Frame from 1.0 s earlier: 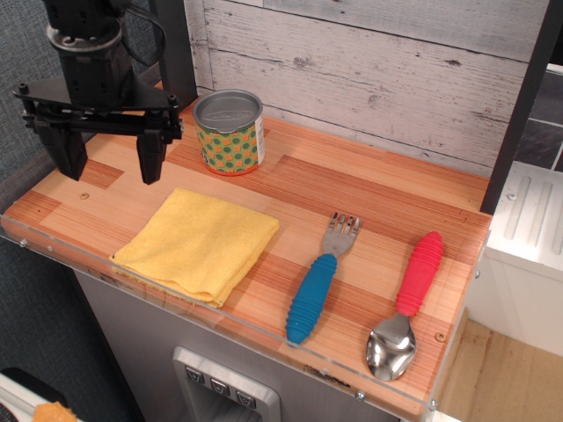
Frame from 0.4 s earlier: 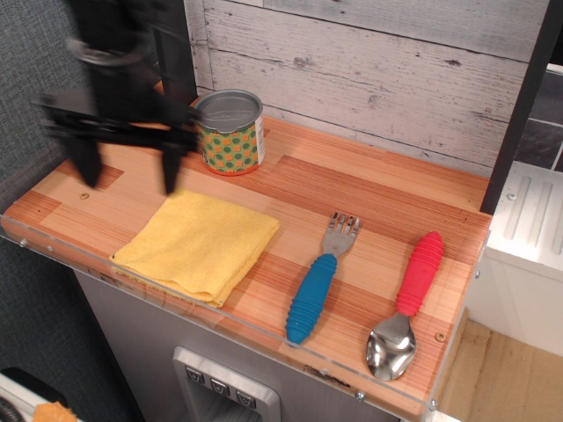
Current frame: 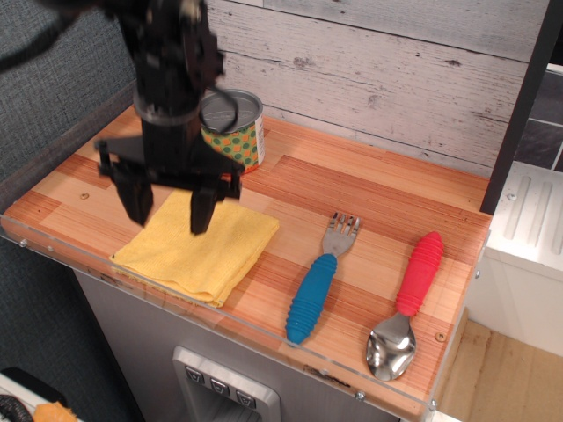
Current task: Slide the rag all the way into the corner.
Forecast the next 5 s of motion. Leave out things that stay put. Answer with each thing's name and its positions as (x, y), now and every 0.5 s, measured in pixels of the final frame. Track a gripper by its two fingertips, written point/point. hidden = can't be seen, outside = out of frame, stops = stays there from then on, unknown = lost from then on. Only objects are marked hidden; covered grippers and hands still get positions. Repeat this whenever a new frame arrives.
yellow folded rag: (197, 245) (197, 245) (197, 245) (189, 239) (155, 216) (134, 202) (122, 195) (113, 189) stops
black robot gripper: (141, 224)/(198, 234) (172, 245)/(188, 247) (186, 255)/(194, 256) (177, 249)/(187, 250) (144, 226)/(153, 227) (123, 212)/(131, 214) (110, 205)/(118, 206) (96, 194)/(111, 197) (77, 169)/(124, 180) (49, 142)/(108, 160) (44, 119)/(106, 133)

